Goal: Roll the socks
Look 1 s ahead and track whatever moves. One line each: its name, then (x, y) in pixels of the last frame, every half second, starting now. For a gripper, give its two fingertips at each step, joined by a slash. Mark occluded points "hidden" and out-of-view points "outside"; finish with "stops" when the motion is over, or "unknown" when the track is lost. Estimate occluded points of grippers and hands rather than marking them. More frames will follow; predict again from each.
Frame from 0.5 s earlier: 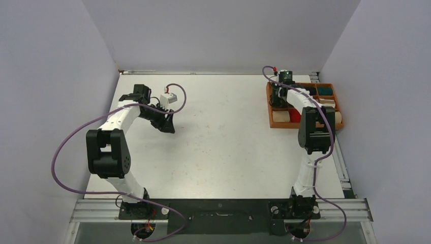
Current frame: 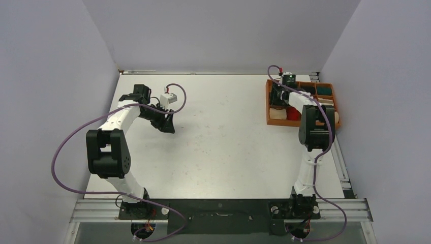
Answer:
robot's left gripper: (169, 127)/(175, 132) (169, 128)/(175, 132) (150, 121)/(166, 129)
robot's right gripper: (270, 102)/(278, 103) (271, 93)/(285, 93) (279, 118)/(300, 116)

